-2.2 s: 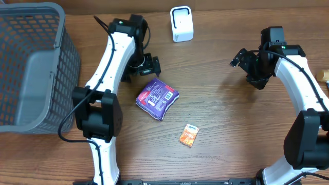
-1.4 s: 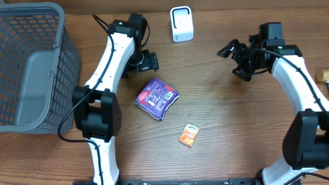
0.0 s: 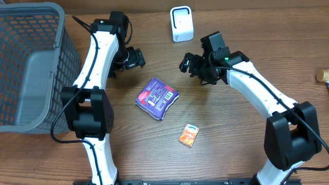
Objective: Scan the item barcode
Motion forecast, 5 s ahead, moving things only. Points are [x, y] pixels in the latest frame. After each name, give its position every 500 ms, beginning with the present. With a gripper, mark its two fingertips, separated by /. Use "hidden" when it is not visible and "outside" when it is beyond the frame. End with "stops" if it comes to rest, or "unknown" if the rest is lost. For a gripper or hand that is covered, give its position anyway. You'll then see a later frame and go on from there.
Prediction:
purple pad package: [157, 99] [157, 99] [157, 99] [157, 99] [160, 98] [176, 94] [192, 90] [192, 90] [190, 90] [187, 91] [184, 91]
robot's right gripper: [181, 67]/[201, 76] [181, 67]/[201, 76] [176, 70]/[196, 78] [175, 72]/[194, 81] [159, 85]/[178, 91] [164, 95]/[180, 99] [199, 88]/[217, 96] [202, 70]/[223, 80] [199, 72]/[214, 75] [193, 88]/[205, 90] [207, 75]/[226, 84]

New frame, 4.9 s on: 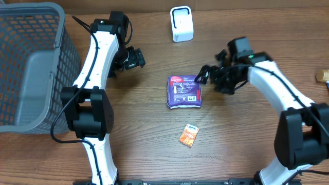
purple pad package: [184, 91] [184, 91] [184, 91] [179, 89] [155, 76] [131, 63] [113, 59] [134, 82] [149, 92] [153, 94] [154, 94]
robot's left gripper: [117, 76]/[140, 67] [130, 64]/[150, 53] [168, 85]/[191, 83] [151, 82]/[170, 78] [173, 93]/[174, 92] [143, 74]/[143, 74] [114, 62]/[114, 62] [138, 88]/[139, 89] [167, 100]/[171, 101] [143, 60]/[171, 60] [94, 49]/[120, 38]
robot's right gripper: [197, 80]/[216, 88] [241, 67]/[259, 81] [242, 67]/[261, 81] [242, 67]/[261, 81] [242, 67]/[261, 81] [242, 67]/[261, 81] [242, 68]/[261, 81] [242, 68]/[261, 81] [242, 68]/[261, 81] [242, 68]/[261, 81] [233, 62]/[248, 77]

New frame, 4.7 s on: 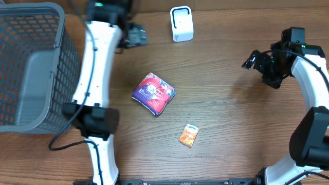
purple pad package: [154, 94] [154, 94] [154, 94] [153, 94] [157, 90] [164, 80] [172, 67] [200, 14] [198, 15] [187, 18] [225, 13]
robot's left gripper: [111, 49]/[138, 43] [93, 49]/[118, 38] stops
robot's right gripper: [242, 65]/[261, 79] [210, 68]/[224, 79] [162, 93]/[177, 103] [157, 99]/[170, 107] [168, 97]/[169, 97] [186, 81]/[186, 81] [178, 74]/[178, 74] [203, 23]/[203, 23] [202, 25]/[202, 25] [192, 29]/[193, 30] [276, 26]/[276, 27]

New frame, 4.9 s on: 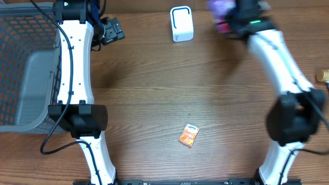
robot's right gripper: [232, 21]/[232, 21] outside [323, 48]/outside [217, 69]/[236, 80] [196, 94]/[223, 97] [184, 136]/[207, 143] [189, 129]/[200, 135] [192, 114]/[200, 119] [198, 134]/[208, 138] [192, 133]/[202, 139] [191, 132]/[196, 136]

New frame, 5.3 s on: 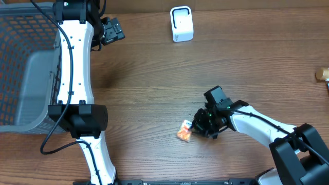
small orange tissue pack: [186, 131] [182, 104] [183, 95] [190, 85] [204, 71] [210, 52] [212, 33] hidden hidden hidden [319, 86]
robot's right gripper: [191, 131]/[191, 131] [187, 104]/[187, 104] [188, 90]/[188, 90] [188, 90]/[188, 90] [212, 69]/[212, 69] [220, 50]/[220, 50] [219, 30]/[219, 30] [193, 15]/[193, 15] [187, 14]/[187, 14] [203, 8]/[203, 8] [316, 57]/[316, 57]

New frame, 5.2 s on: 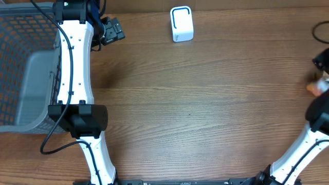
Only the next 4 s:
small orange tissue pack: [319, 86] [317, 110] [317, 110] hidden [320, 105] hidden [320, 103] stops
robot's right gripper: [323, 70]/outside outside [322, 114]/[322, 114] [315, 113]/[315, 113] [323, 102]/[323, 102] [286, 106]/[293, 114] [267, 120]/[290, 138] [277, 119]/[304, 137] [258, 100]/[287, 103]

